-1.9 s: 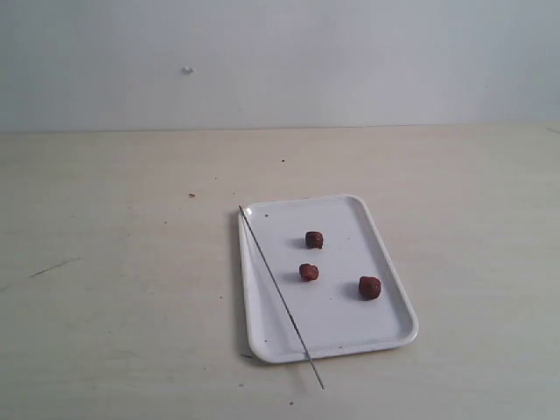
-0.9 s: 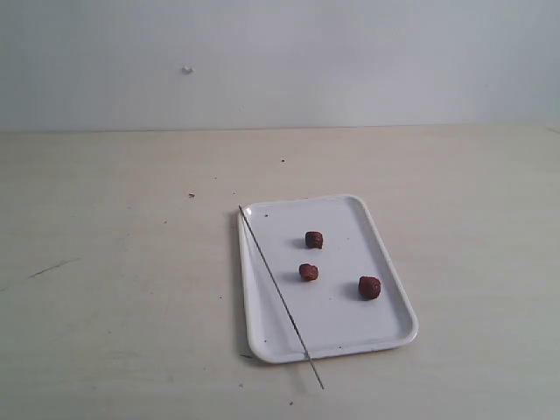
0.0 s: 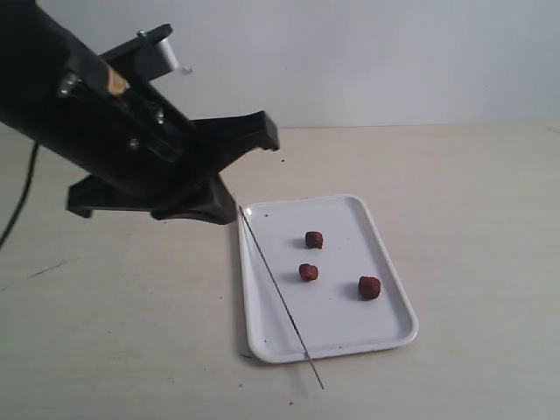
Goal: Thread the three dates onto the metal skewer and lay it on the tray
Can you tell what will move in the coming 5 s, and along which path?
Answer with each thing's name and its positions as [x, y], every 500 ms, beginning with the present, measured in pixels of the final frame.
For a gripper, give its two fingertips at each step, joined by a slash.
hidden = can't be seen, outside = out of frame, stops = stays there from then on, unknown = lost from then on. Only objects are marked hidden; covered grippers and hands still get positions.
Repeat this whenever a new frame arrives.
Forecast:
robot's left gripper: [234, 219]/[235, 218] [307, 266]/[308, 265] [361, 253]/[362, 253] [291, 286]/[334, 273] [278, 305]/[320, 294] [276, 318]/[317, 306] [277, 323]/[317, 309] [283, 336]/[322, 322] [288, 339]/[328, 326] [285, 345]/[325, 332] [298, 341]/[309, 338]

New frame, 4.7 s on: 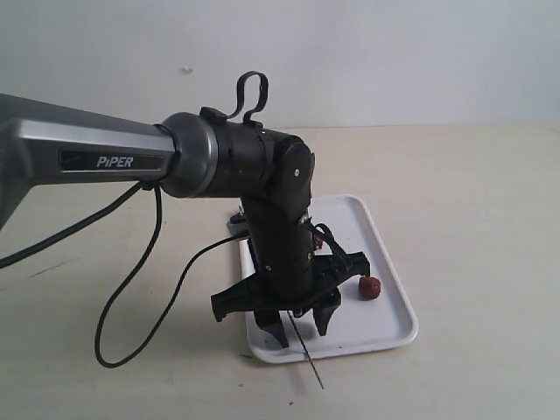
thin metal skewer: [281, 297] [288, 298] [293, 206] [259, 203] [226, 240] [183, 204] [159, 192] [158, 191] [159, 185] [154, 191] [148, 201]
robot's left gripper: [285, 345]/[324, 333] [302, 340]/[305, 339] [286, 259]/[289, 259] [191, 235]/[192, 237] [157, 298]/[157, 301] [123, 269]/[124, 272] [112, 262]/[114, 264] [115, 263]/[116, 265] [110, 257]/[112, 259] [105, 258]/[106, 260] [94, 268]/[95, 270]
robot's right gripper: outside outside outside outside outside outside outside [491, 180]/[495, 179] [433, 221]/[435, 207] [386, 266]/[382, 239] [383, 284]/[376, 252]

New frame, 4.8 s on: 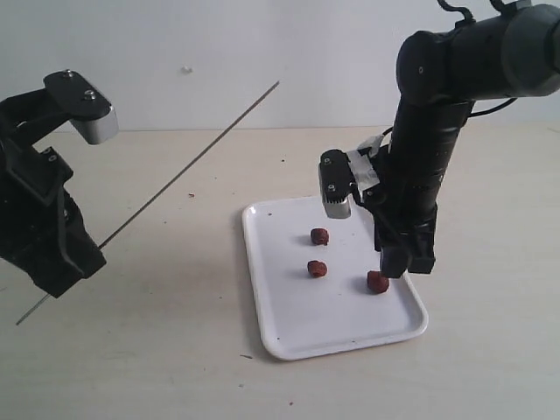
thin metal skewer: [148, 203] [147, 199] [147, 196] [147, 196] [148, 195] [148, 193] [149, 192] [141, 208] [127, 236] [128, 261] [153, 272]
dark red date: [378, 282] [378, 282] [378, 282] [378, 282] [381, 284] hidden hidden hidden hidden [415, 220] [417, 219]
robot's left gripper: [97, 268]/[98, 270] [93, 268]/[94, 270] [96, 260]/[97, 262] [96, 260]/[97, 262] [96, 260]/[97, 262] [97, 258]/[99, 260] [98, 257]/[99, 259] [93, 260]/[94, 262] [19, 278]/[19, 281] [38, 304]/[37, 307] [58, 303]/[58, 306]
robot's right gripper: [388, 279]/[381, 251] [380, 289]/[373, 256] [380, 303]/[374, 272] [380, 298]/[377, 278] [384, 303]/[382, 284] [387, 305]/[386, 285] [381, 302]/[381, 283] [386, 289]/[386, 270] [430, 249]/[423, 227] [415, 240]/[401, 217] [400, 243]/[388, 220]

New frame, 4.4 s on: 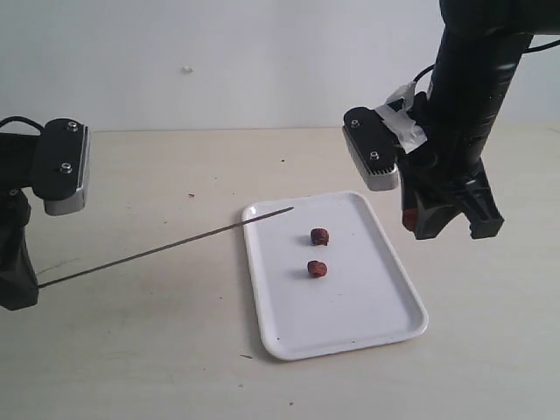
thin metal skewer: [125, 260] [149, 271] [174, 282] [198, 293] [219, 305] [240, 318] [258, 328] [261, 325] [262, 320] [267, 313] [276, 298]
dark red date: [415, 220] [417, 219] [419, 218] [422, 218] [415, 221] [409, 224] [403, 226] hidden [391, 236] hidden hidden
robot's left gripper: [29, 299]/[28, 303] [58, 303]/[58, 306] [57, 309]/[56, 312] [131, 338]/[132, 340] [173, 357]/[174, 359] [194, 381]/[195, 384] [200, 388]/[202, 390] [202, 390]/[203, 392] [215, 367]/[216, 369] [217, 369]/[218, 371] [225, 342]/[226, 344]
robot's right gripper: [422, 239]/[409, 216] [401, 243]/[388, 220] [414, 241]/[398, 218] [434, 234]/[411, 215] [425, 220]/[400, 203] [408, 229]/[384, 211] [415, 240]/[388, 223] [407, 248]/[381, 231] [404, 250]/[378, 233] [376, 258]/[350, 240] [353, 282]/[326, 262]

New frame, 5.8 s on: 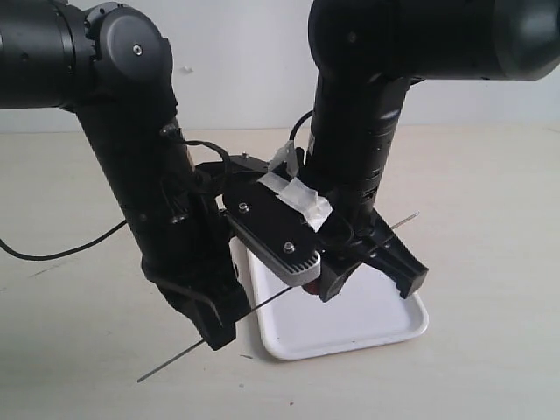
thin metal skewer: [277, 296] [277, 288] [276, 281] [276, 273] [273, 278] [242, 254] [195, 213] [161, 180] [126, 148] stops
dark red date: [314, 281] [308, 275] [302, 269] [297, 262] [297, 266] [268, 241] [222, 199] [186, 166] [150, 132] [149, 130] [148, 128]
robot's left gripper: [227, 341]/[228, 343] [216, 346]/[217, 348] [214, 334]/[216, 336] [222, 319]/[223, 321] [223, 315]/[224, 317] [217, 321]/[218, 323] [140, 243]/[141, 244] [100, 202]/[101, 202] [91, 200]/[92, 201] stops
robot's right gripper: [325, 302]/[300, 279] [297, 319]/[276, 293] [301, 324]/[273, 283] [311, 295]/[284, 250] [314, 276]/[293, 231] [319, 233]/[309, 186] [406, 171]/[436, 138] [367, 156]/[410, 139] [312, 213]/[357, 218] [303, 237]/[349, 248] [303, 252]/[346, 264]

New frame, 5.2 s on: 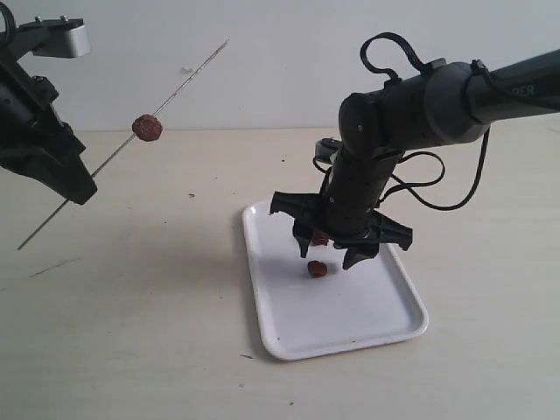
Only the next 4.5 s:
thin metal skewer: [123, 145] [125, 144] [127, 144] [127, 144] [127, 144] [128, 144] [120, 148] [111, 153] [124, 194] [137, 252]
dark red date: [147, 128] [148, 127] [150, 126] [150, 126] [150, 126] [151, 126] [146, 130] [139, 136] [144, 190] [152, 251]
dark red date: [317, 269] [317, 269] [317, 269] [320, 271] [315, 270] [316, 272] [371, 242] [438, 205] hidden hidden
robot's left gripper: [90, 197]/[92, 198] [93, 197]/[95, 198] [94, 197]/[95, 198] [94, 197]/[96, 198] [94, 197]/[96, 198] [94, 197]/[96, 198] [90, 197]/[92, 198] [74, 199]/[75, 200] [66, 210]/[66, 212] [67, 316]/[66, 318]
robot's right gripper: [303, 253]/[345, 265] [301, 254]/[343, 266] [303, 264]/[341, 274] [305, 267]/[331, 273] [300, 270]/[332, 278] [306, 272]/[323, 277] [313, 260]/[331, 262] [419, 213]/[435, 201] [440, 189]/[436, 170] [392, 215]/[383, 196]

